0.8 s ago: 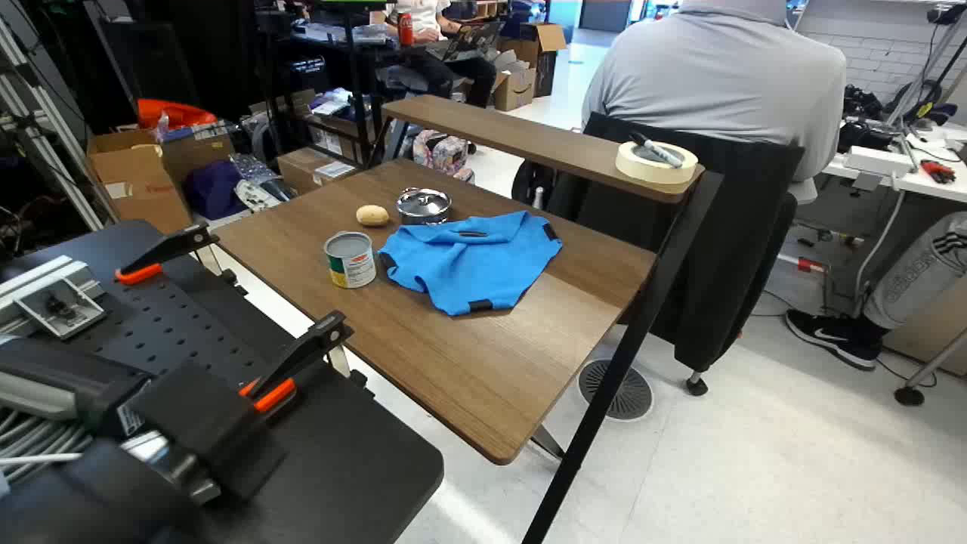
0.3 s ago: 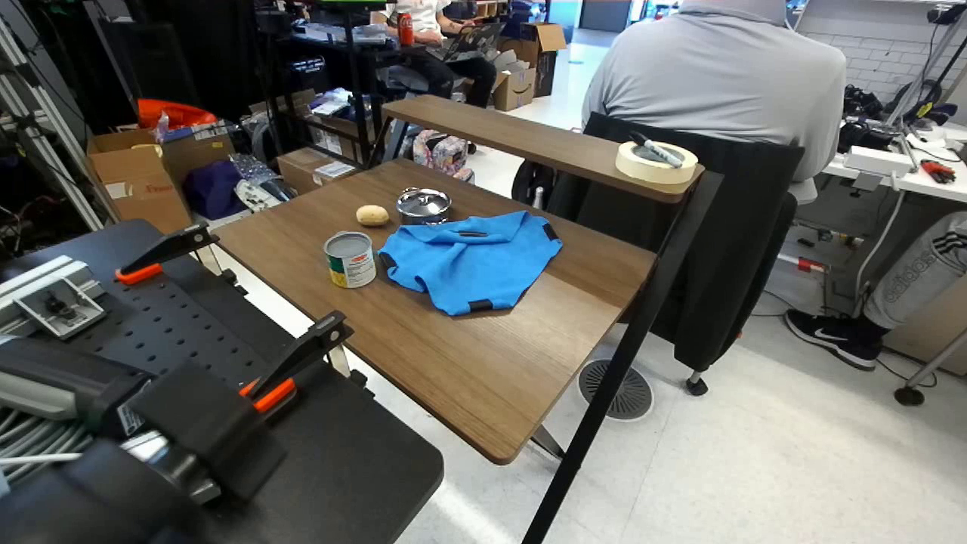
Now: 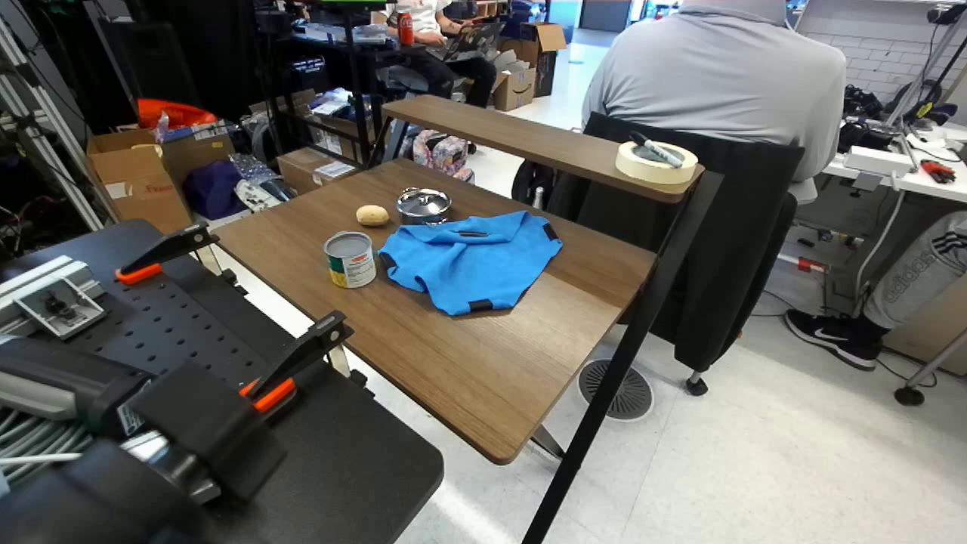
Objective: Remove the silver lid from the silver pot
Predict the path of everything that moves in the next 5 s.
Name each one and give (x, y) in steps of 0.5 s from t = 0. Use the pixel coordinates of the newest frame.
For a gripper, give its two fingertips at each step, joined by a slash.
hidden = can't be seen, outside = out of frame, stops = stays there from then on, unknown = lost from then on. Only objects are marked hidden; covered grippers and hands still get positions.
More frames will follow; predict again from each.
gripper: outside outside outside (362, 35)/(321, 19) (407, 121)/(370, 103) (425, 162)/(390, 144) (433, 187)/(398, 170) (435, 199)/(400, 183) (438, 202)/(404, 187) (434, 203)/(418, 196) (432, 200)/(425, 197)

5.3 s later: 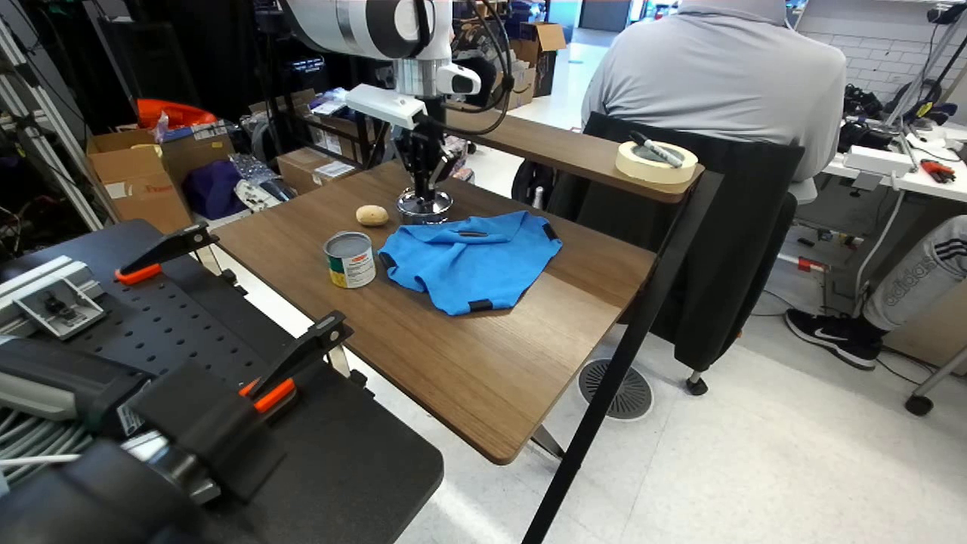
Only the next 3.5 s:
silver lid: (425, 199) (399, 191) (375, 194) (350, 199) (329, 203) stops
gripper: (431, 200)/(423, 197) (407, 188)/(399, 185) (365, 179)/(355, 178) (340, 181)/(331, 180) (337, 198)/(328, 197) (346, 199)/(323, 197) (356, 188)/(313, 186) (358, 145)/(312, 145)

